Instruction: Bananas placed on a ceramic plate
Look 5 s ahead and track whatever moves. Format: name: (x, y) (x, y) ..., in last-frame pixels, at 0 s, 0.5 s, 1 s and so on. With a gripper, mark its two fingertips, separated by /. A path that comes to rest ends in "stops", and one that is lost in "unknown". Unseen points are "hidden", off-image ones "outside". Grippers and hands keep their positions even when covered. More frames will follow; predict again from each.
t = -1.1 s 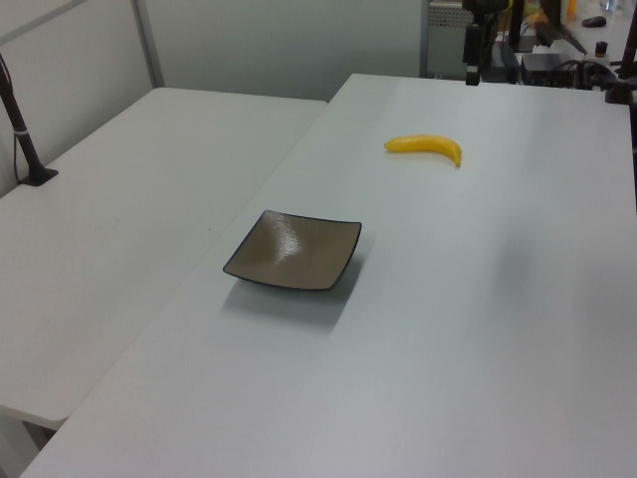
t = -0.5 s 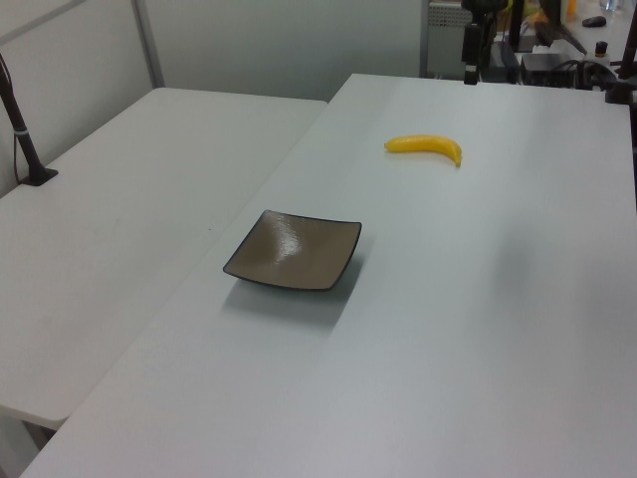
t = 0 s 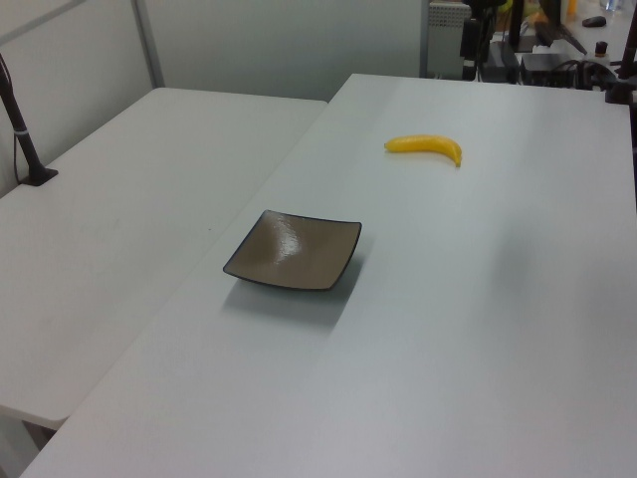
yellow banana: (427, 145) (427, 145) (427, 145) (427, 145) (427, 145) (427, 146) (425, 148) (423, 142) (422, 109) (412, 75) (381, 85)
gripper: (480, 62)/(468, 79) (467, 49)/(451, 65) (447, 61)/(432, 77) (440, 80)/(425, 97) (434, 115)/(419, 132) (433, 138)/(419, 155) (430, 146)/(423, 157) (430, 145)/(426, 152) (430, 110)/(426, 117) (421, 72)/(417, 77) (393, 90)/(388, 94)

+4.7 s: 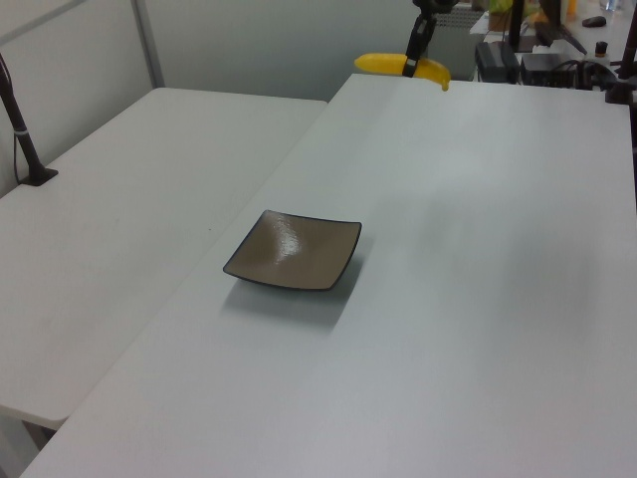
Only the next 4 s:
yellow banana: (405, 68) (362, 99) (306, 139) (277, 195) (276, 219) (281, 234) (282, 243) stops
gripper: (410, 72)/(407, 77) (370, 102)/(364, 107) (312, 146)/(305, 149) (283, 201)/(274, 204) (282, 224)/(272, 227) (284, 229)/(273, 232) (293, 220)/(268, 227) (319, 172)/(294, 177) (447, 83)/(424, 95)

